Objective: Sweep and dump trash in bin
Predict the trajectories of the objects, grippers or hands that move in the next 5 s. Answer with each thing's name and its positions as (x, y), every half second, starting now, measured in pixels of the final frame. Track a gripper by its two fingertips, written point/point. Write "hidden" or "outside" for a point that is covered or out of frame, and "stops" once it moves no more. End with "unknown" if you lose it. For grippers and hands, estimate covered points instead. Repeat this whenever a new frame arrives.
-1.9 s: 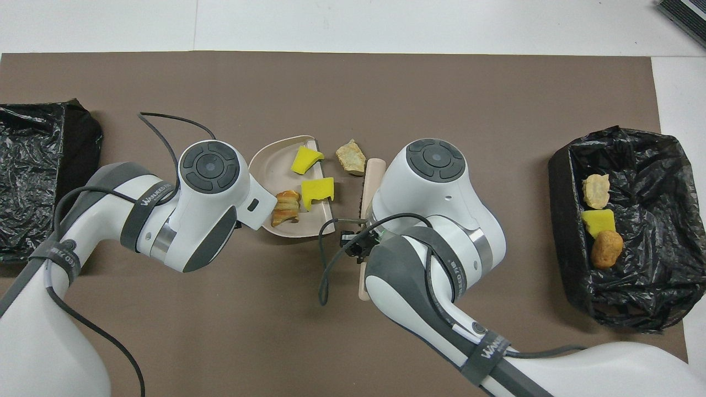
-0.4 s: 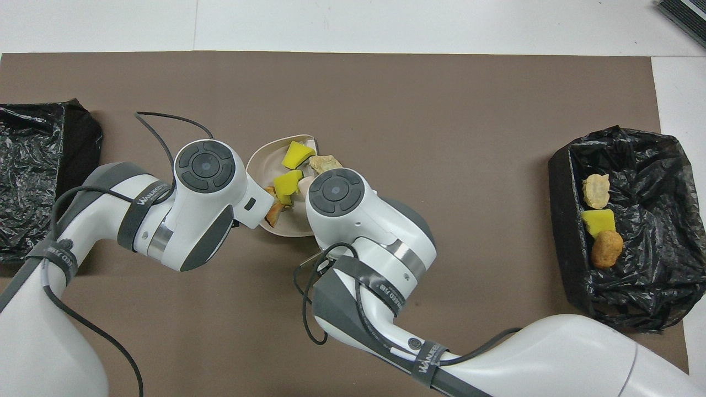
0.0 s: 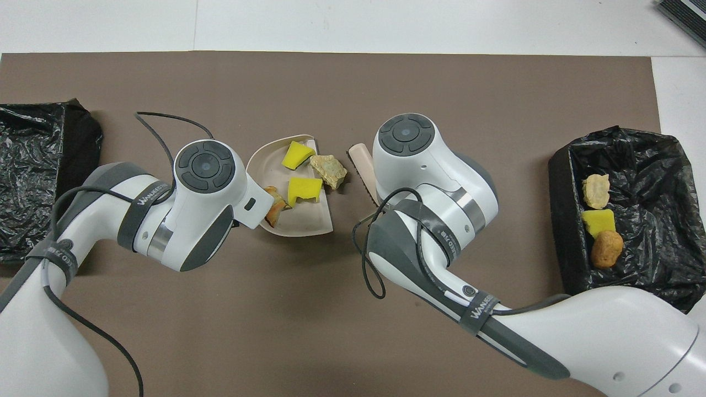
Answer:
beige dustpan: (280, 190) (280, 190) (282, 189) (285, 191) (289, 196) (291, 199) (286, 201) (275, 202) (211, 184) (165, 176) (63, 171)
beige hand brush: (382, 206) (356, 211) (342, 207) (352, 203) (370, 203) (342, 219) (319, 232) hidden hidden (353, 285) (336, 311)
yellow sponge wedge: (297, 154) (296, 153) (296, 153) (299, 156) (305, 161) (298, 170) (285, 177) (276, 177) (212, 159) (166, 152) hidden
notched yellow sponge piece: (304, 190) (296, 191) (293, 189) (295, 191) (302, 195) (300, 205) (297, 211) (301, 207) (233, 191) (184, 183) (71, 173)
small brown croissant: (274, 206) (272, 206) (273, 205) (276, 206) (281, 210) (281, 217) (275, 220) (265, 216) (201, 202) (157, 196) hidden
pale bread chunk: (328, 170) (318, 171) (319, 167) (326, 169) (335, 176) (319, 193) (301, 209) (302, 211) (238, 195) (193, 188) (79, 181)
robot's left gripper: (231, 204)/(229, 191) (231, 204)/(229, 191) (232, 201)/(230, 188) (234, 199)/(233, 185) (243, 208)/(243, 195) (242, 212)/(241, 198) (236, 210)/(236, 197) (220, 205)/(220, 192) (151, 192)/(152, 178) (25, 187)/(23, 171) outside
robot's right gripper: (408, 226)/(398, 232) (380, 232)/(370, 237) (352, 256)/(342, 261) (381, 242)/(371, 246) (375, 236)/(364, 239) (345, 264)/(334, 267) (370, 259)/(359, 262) (391, 268)/(379, 271) (373, 304)/(360, 305) (347, 338)/(335, 338) (335, 356)/(323, 357)

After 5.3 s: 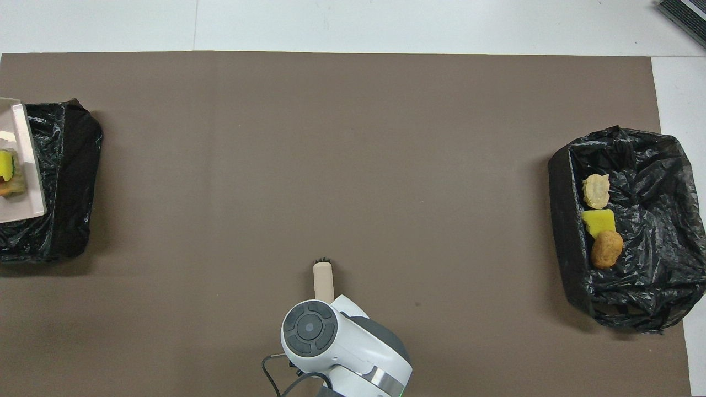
beige dustpan: (0, 168) (0, 175) (0, 174) (0, 174) hidden hidden (0, 158) (61, 149) (238, 127) (307, 137) (326, 146)
yellow sponge wedge: hidden hidden hidden (6, 142) (22, 141) (26, 132) (26, 132) (26, 132) hidden (26, 132) (26, 132)
notched yellow sponge piece: (0, 167) hidden (0, 182) (0, 181) (28, 174) (43, 167) (43, 167) (43, 167) hidden (43, 167) (43, 167)
pale bread chunk: (8, 176) hidden hidden hidden hidden (29, 170) (29, 170) (29, 170) hidden (29, 170) (29, 170)
robot's left gripper: outside outside outside outside outside outside outside (95, 150)/(91, 134) (231, 172)/(218, 164) (313, 184)/(298, 183) (336, 192)/(322, 193)
robot's right gripper: (336, 362)/(325, 363) (341, 355)/(306, 356) (379, 279)/(333, 276) (462, 204)/(413, 204) (580, 164)/(526, 170) (689, 163)/(630, 162) outside/(653, 162) (705, 166)/(642, 162) outside/(647, 163) outside/(652, 163) outside/(655, 168)

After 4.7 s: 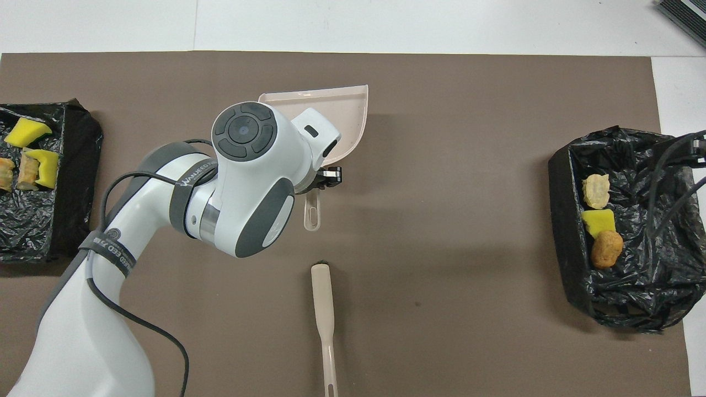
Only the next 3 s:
beige dustpan: (316, 138) (331, 150) (332, 154) (326, 168) (322, 178) stops
robot's left gripper: (322, 184)/(308, 184) (341, 195)/(327, 196) (334, 211)/(320, 212) (330, 212)/(313, 213) (285, 202)/(240, 203) (172, 197)/(121, 192) (94, 205)/(32, 196)
robot's right gripper: outside/(654, 164) outside/(655, 168) outside/(654, 169) outside/(652, 176) (694, 186)/(631, 180) (681, 185)/(619, 179) (681, 185)/(619, 180)

